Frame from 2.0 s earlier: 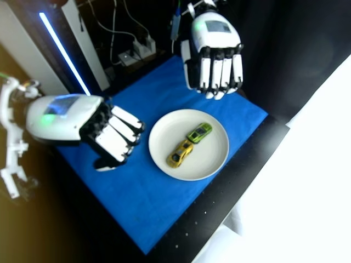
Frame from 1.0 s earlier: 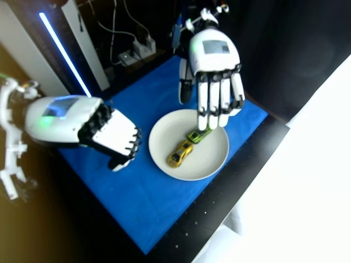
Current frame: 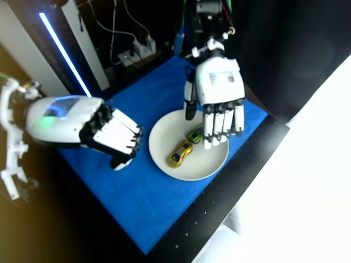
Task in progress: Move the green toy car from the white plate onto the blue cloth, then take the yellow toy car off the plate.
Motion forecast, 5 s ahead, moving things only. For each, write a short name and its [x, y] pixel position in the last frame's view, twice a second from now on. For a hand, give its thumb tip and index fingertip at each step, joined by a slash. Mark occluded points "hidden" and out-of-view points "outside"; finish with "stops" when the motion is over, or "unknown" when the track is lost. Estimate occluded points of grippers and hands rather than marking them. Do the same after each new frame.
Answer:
green toy car: [200, 133] [200, 133] [200, 133] [200, 132] [200, 132] [201, 127] [201, 119] hidden hidden hidden hidden
left robot hand: [120, 125]/[138, 141] [120, 125]/[138, 141] [120, 125]/[138, 141] [120, 125]/[138, 141] [120, 125]/[138, 142] [120, 125]/[138, 142] [119, 125]/[138, 142] [119, 126]/[138, 144] [119, 131]/[139, 155] [118, 131]/[139, 158] [123, 131]/[145, 155]
right robot hand: [189, 119]/[207, 148] [190, 121]/[205, 148] [191, 123]/[204, 147] [192, 125]/[205, 144] [194, 127]/[205, 142] [194, 122]/[206, 135] [191, 110]/[202, 123] [179, 86]/[186, 97] [163, 72]/[169, 82] [150, 72]/[162, 94] [157, 71]/[176, 91]

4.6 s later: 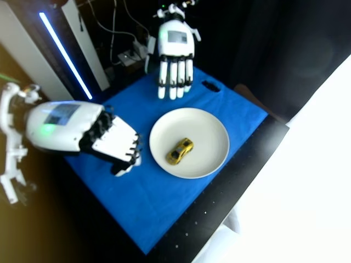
left robot hand: [118, 131]/[138, 158] [124, 130]/[147, 154] [129, 129]/[155, 150] [152, 125]/[180, 140] [173, 130]/[197, 141] [180, 135]/[202, 145] [182, 137]/[204, 145] [180, 139]/[203, 148] [179, 141]/[199, 150] [178, 143]/[195, 150] [175, 145]/[190, 150]
right robot hand: [148, 73]/[161, 98] [160, 70]/[179, 89] [172, 68]/[197, 81] [182, 68]/[211, 77] [186, 68]/[216, 76] [185, 67]/[214, 75] [184, 66]/[213, 75] stops

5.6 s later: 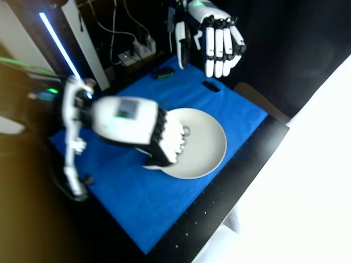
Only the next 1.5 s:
yellow toy car: hidden [143, 133] [116, 137] [111, 133]
left robot hand: [164, 134]/[179, 139] [137, 122]/[152, 125] [111, 128]/[124, 131] [108, 118]/[132, 122]

